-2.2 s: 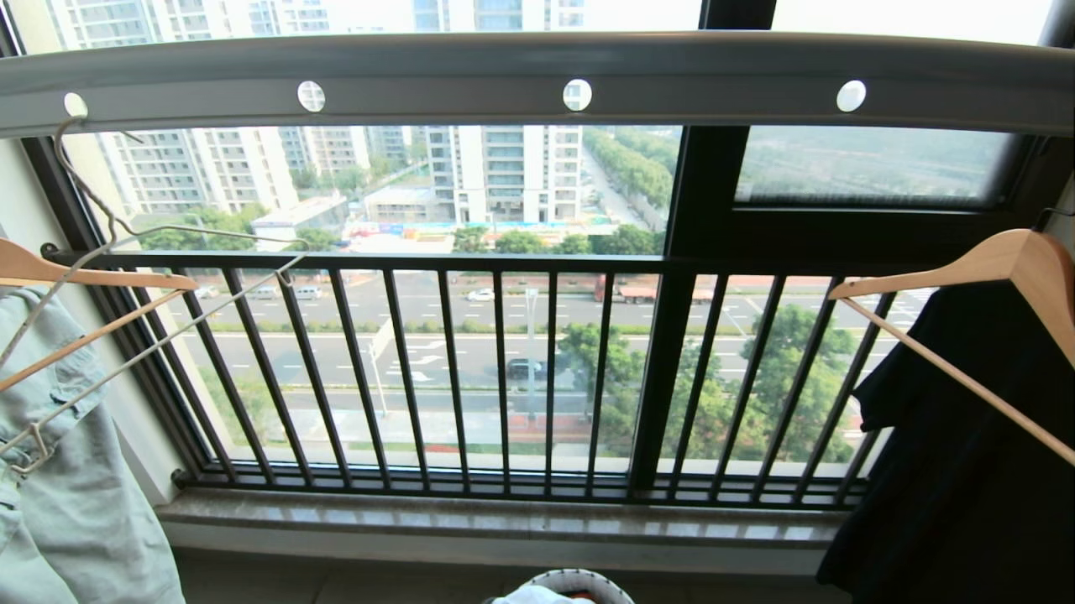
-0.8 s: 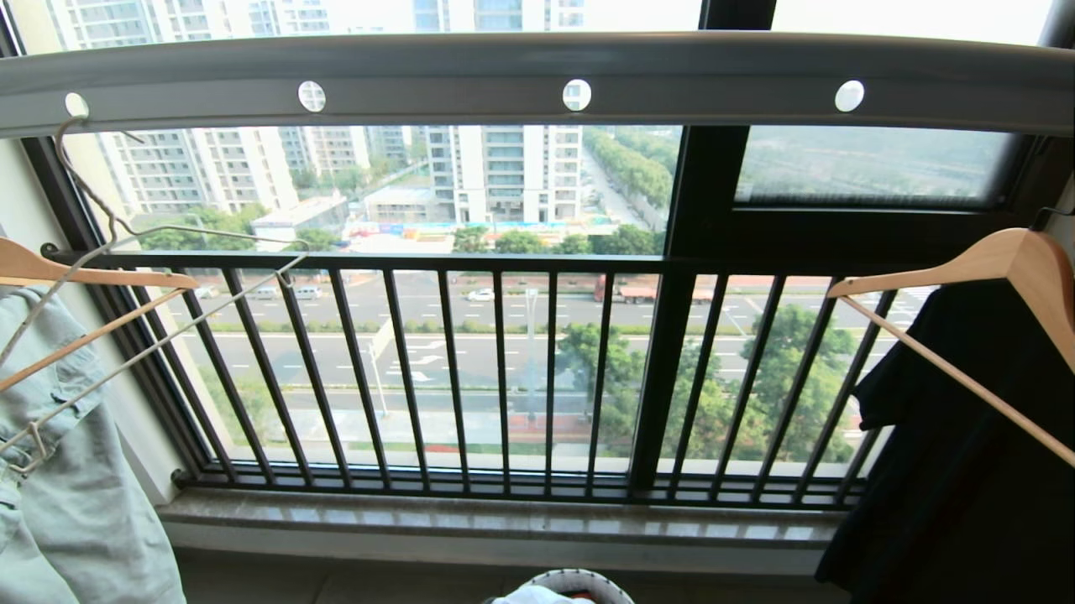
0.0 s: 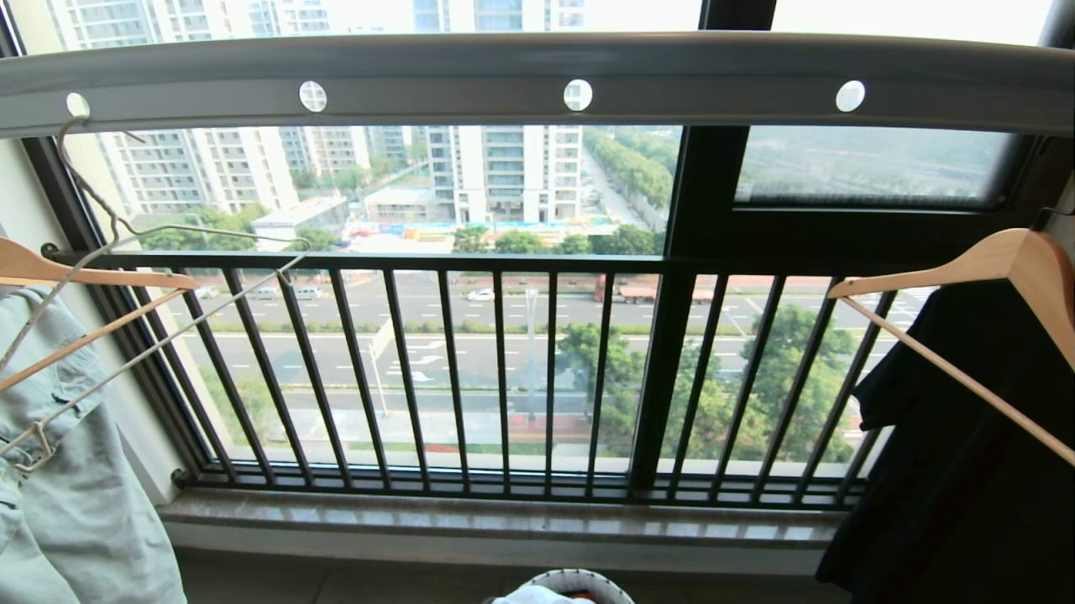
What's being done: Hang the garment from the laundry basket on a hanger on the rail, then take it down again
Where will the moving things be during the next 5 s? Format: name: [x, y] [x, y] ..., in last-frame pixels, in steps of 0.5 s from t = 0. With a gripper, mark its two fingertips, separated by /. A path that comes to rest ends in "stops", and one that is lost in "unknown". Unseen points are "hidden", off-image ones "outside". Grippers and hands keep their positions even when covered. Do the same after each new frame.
robot's left gripper: outside outside outside outside outside/[53, 330] [5, 332]/[87, 322] [31, 328]/[106, 328] [38, 324]/[112, 332] [64, 339]/[93, 341] [82, 360]/[87, 361] [78, 355]/[83, 355]

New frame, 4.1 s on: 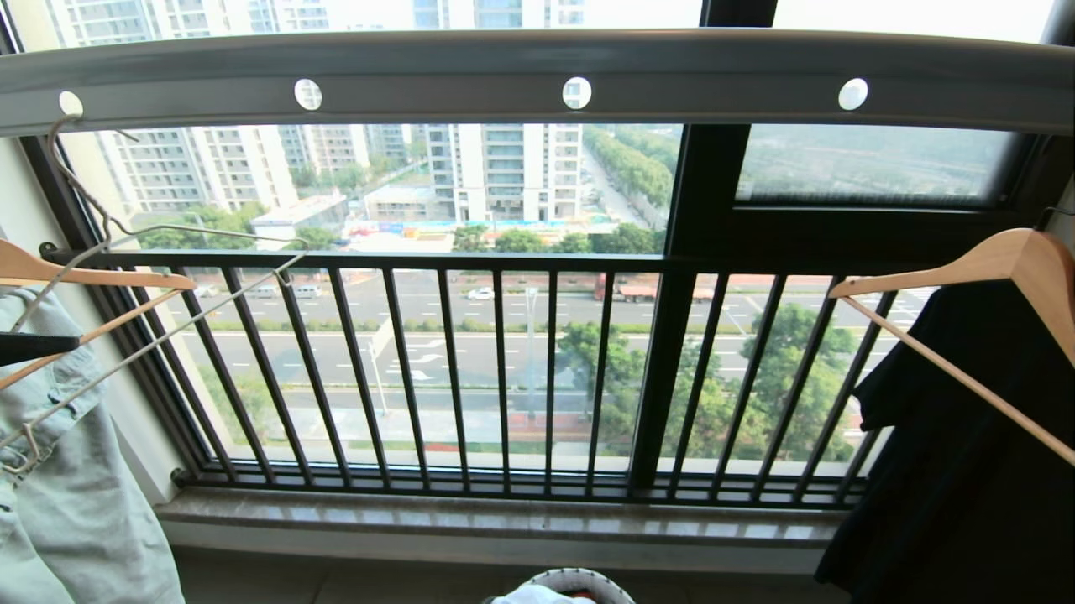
white wire hanger: [121, 289] [115, 284] [109, 279] [106, 275] [131, 276] [156, 278] [221, 320] [359, 434] [402, 453] [445, 474] [469, 485]
robot's left gripper: [74, 342]/[86, 343] [82, 361]/[87, 362] [76, 351]/[81, 351] [68, 345]/[74, 345] [45, 314]/[50, 314] [45, 298]/[50, 297] [171, 390]/[174, 391] [295, 520]/[297, 526] [347, 496]/[349, 500] [401, 518]/[403, 522] [410, 532]/[411, 536]

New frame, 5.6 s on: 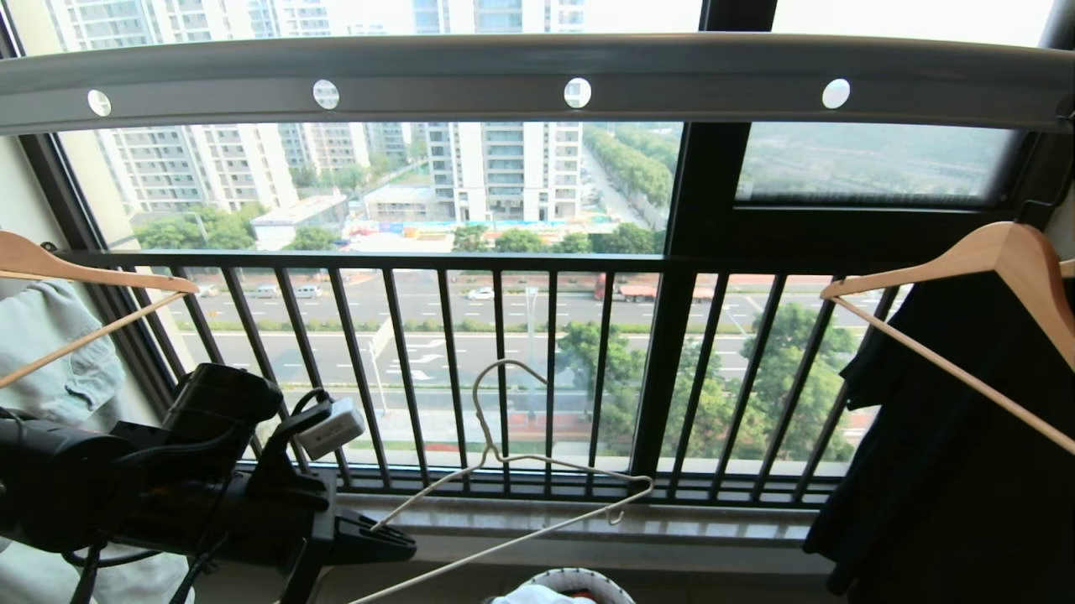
white printed T-shirt: [541, 597] [541, 597] [541, 597] [541, 597] [543, 595] [545, 591] [548, 587] [551, 582] [554, 574] [556, 561] [557, 549]

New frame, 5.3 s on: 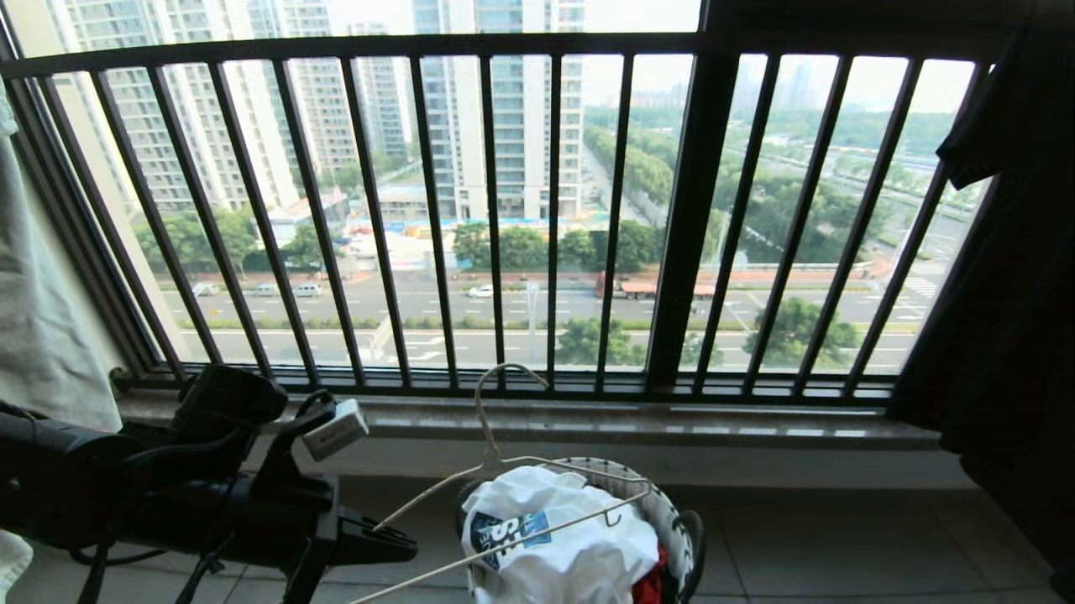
white wire hanger: [480, 492] [480, 493] [480, 493] [480, 493] [479, 491] [478, 488] [472, 484] [461, 480] [457, 478] [444, 462] [429, 443]
white printed T-shirt: [558, 542] [558, 534] [558, 534] [558, 534] [558, 532] [559, 524] [560, 512] [561, 502] [562, 494] stops
robot's left gripper: [416, 541]/[418, 545] [417, 541]/[418, 546] [416, 541]/[417, 545] [416, 541]/[417, 545] [416, 540]/[417, 544] [416, 540]/[417, 544] [414, 535]/[415, 539] [411, 529]/[412, 533] [411, 528]/[412, 533] [398, 512]/[399, 517] [387, 492]/[388, 496]

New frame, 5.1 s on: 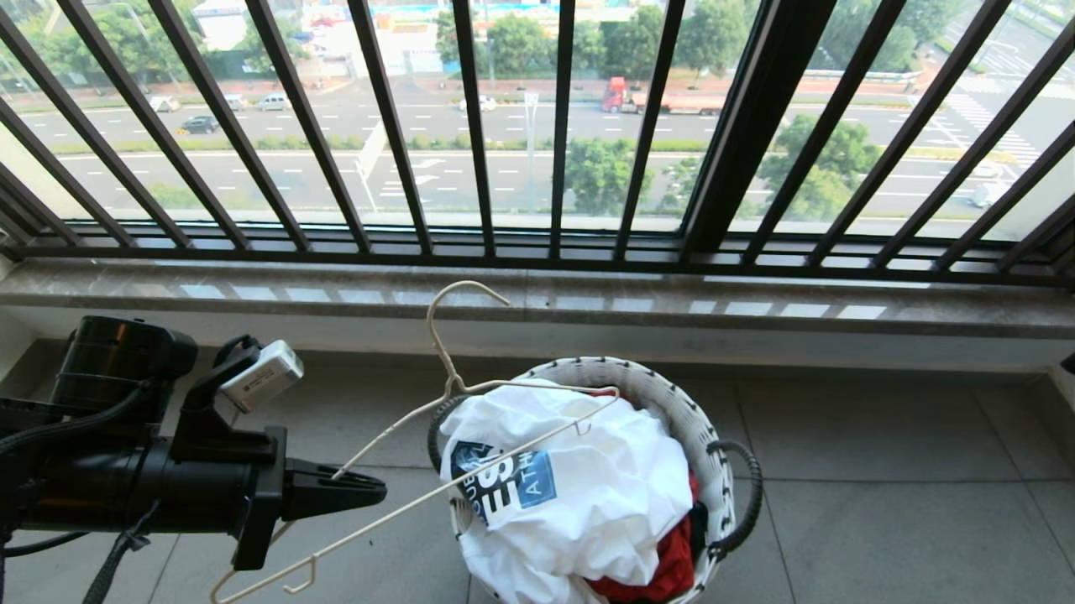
white wire hanger: [425, 438] [397, 397] [370, 356] [361, 341] [352, 326] [335, 304] stops
robot's left gripper: [384, 485]/[386, 489] [364, 453]/[365, 457] [337, 422]/[339, 426] [328, 412]/[329, 416] [324, 402]/[326, 406] [309, 367]/[312, 369] [310, 358]/[313, 360] stops
robot's right gripper: outside outside outside outside [1048, 427]/[1050, 427] [741, 402]/[742, 402] [623, 433]/[633, 425] [563, 433]/[607, 403] [531, 452]/[587, 411] [490, 435]/[554, 396] [474, 434]/[537, 392]

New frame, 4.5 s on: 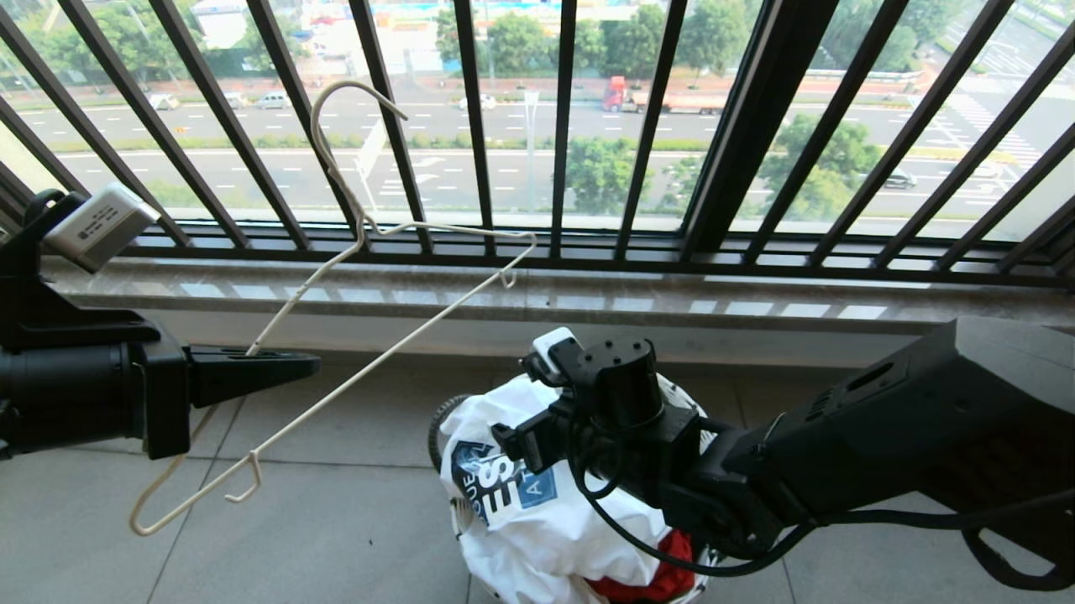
white printed T-shirt: [563, 490] [563, 490] [563, 493] [563, 493] [563, 492] [567, 495] [578, 496] [601, 501] [620, 508] [616, 513] [611, 517]
robot's right gripper: [488, 433]/[553, 394] [474, 436]/[536, 394] [485, 451]/[531, 416] [509, 435]/[510, 434] [520, 430]/[522, 429] [582, 434]/[583, 433] [652, 437]/[653, 436] [718, 467]/[719, 465] [783, 516]/[784, 514] [737, 558]/[738, 551] [720, 582]/[735, 514]

